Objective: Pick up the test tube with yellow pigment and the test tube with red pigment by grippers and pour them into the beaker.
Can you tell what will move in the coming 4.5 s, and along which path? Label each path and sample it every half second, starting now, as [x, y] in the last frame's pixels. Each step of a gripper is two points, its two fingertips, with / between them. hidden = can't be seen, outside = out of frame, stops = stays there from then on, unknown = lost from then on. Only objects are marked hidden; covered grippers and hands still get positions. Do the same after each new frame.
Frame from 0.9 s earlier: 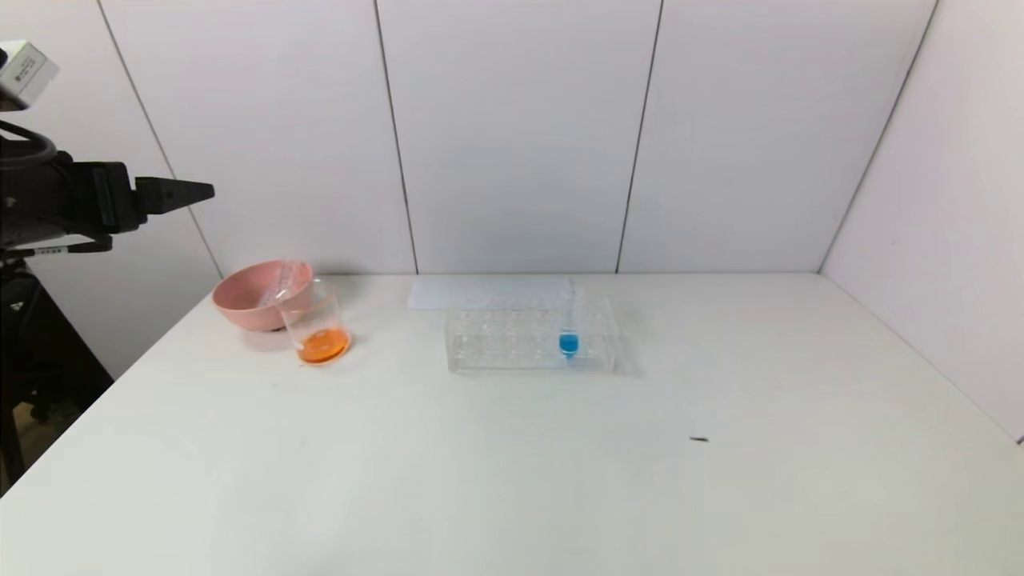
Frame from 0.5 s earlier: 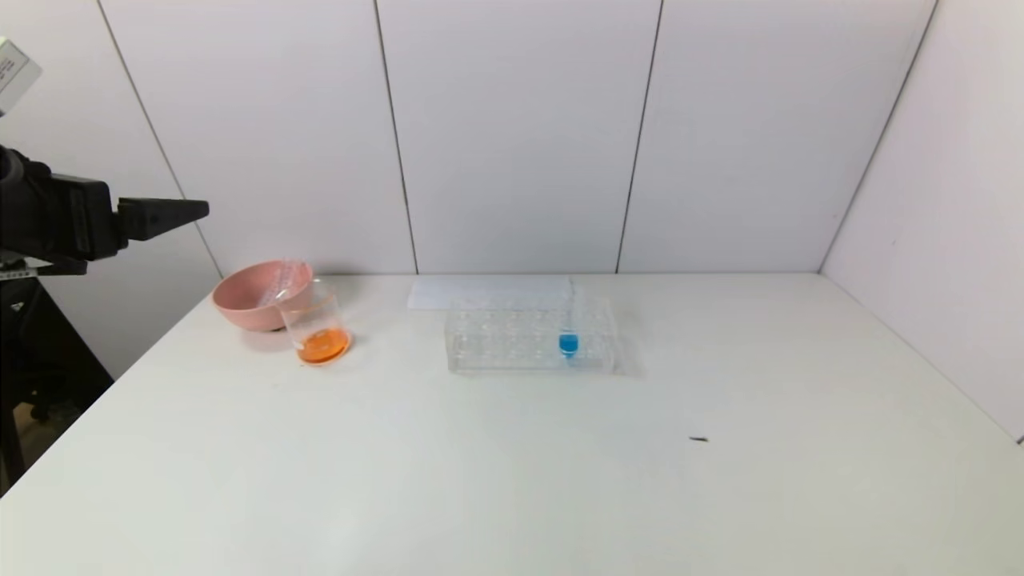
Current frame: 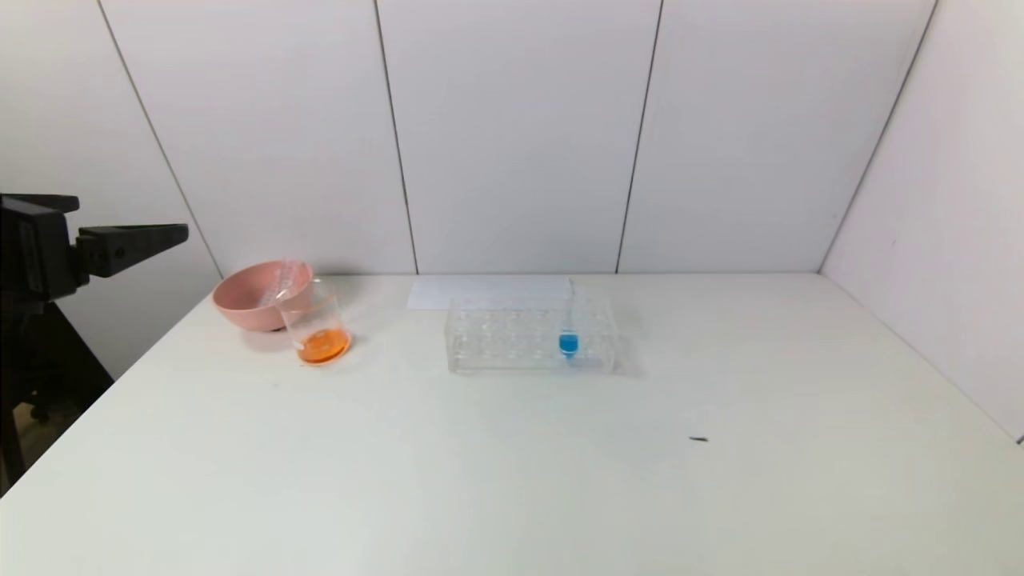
robot's left gripper: [75, 207]/[175, 229] [23, 207]/[134, 232] outside/[67, 297] outside outside outside outside outside outside outside

